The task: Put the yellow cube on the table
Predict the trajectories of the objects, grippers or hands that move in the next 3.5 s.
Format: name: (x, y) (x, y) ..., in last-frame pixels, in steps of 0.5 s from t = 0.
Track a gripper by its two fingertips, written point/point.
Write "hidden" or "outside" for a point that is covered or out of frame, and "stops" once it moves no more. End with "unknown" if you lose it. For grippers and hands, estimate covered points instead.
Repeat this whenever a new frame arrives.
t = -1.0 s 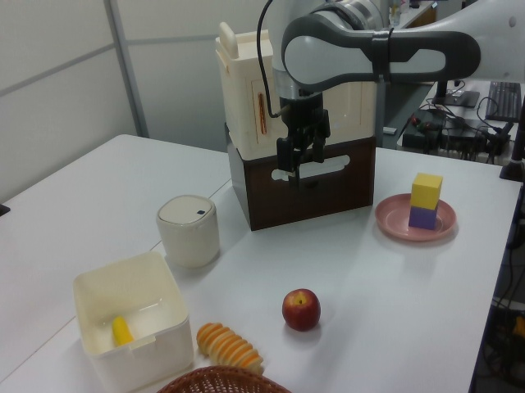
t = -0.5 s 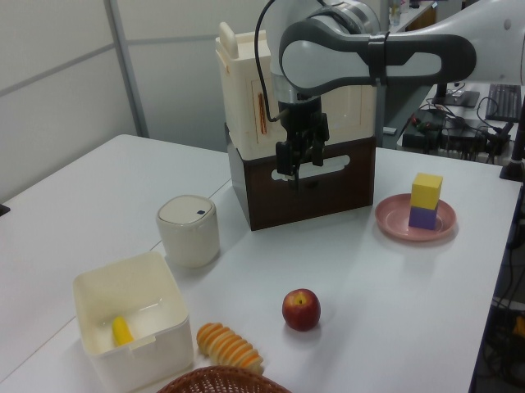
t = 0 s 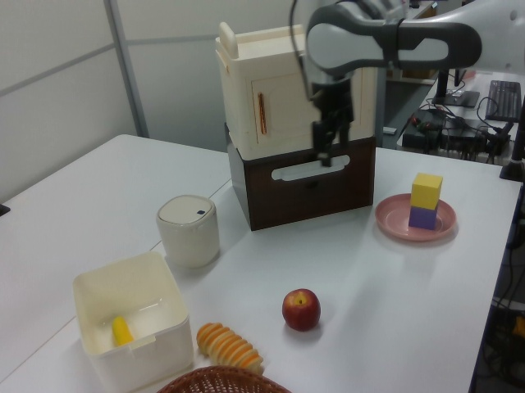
yellow cube: (427, 191) (427, 191) (427, 191) (427, 191) (427, 191) (421, 183) (384, 179) (351, 229)
gripper: (343, 146)/(327, 166) (402, 125)/(393, 142) (435, 139)/(425, 155) (440, 165)/(431, 179) (434, 181)/(426, 195) (429, 181)/(425, 190) (391, 170)/(388, 179) (349, 184)/(340, 202)

